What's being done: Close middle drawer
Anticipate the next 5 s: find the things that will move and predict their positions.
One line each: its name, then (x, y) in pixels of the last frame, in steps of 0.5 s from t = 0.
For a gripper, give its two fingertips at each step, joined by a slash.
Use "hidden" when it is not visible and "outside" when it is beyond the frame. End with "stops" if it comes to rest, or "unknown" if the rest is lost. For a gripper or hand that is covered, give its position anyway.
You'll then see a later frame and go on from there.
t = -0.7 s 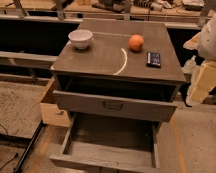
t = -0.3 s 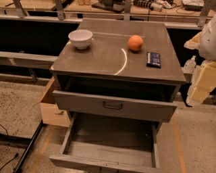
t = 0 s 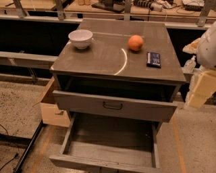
robot gripper: (183, 50)/(186, 107) (179, 72)/(182, 133) (173, 88)/(176, 149) (166, 100)/(168, 161) (160, 116)/(162, 167) (154, 134)/(156, 172) (148, 145)/(150, 172) (144, 152)/(146, 172) (145, 158)/(145, 172) (137, 168)/(141, 172) (133, 171)/(136, 172)

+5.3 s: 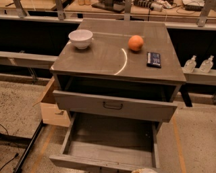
gray wooden drawer with black handle: (110, 144) (110, 143) (110, 142) (111, 141) (111, 137) (112, 133) (113, 131) (113, 128) (113, 126) (114, 125) (114, 124)
robot gripper: (132, 172)/(133, 172) (129, 171)/(129, 172) (125, 169)/(125, 172) (122, 166)/(121, 169) (119, 158)/(118, 161) (117, 151)/(116, 154) (119, 144)/(117, 146) (120, 137)/(119, 139) (120, 133)/(119, 136) (118, 131)/(117, 134) (116, 130)/(115, 132)

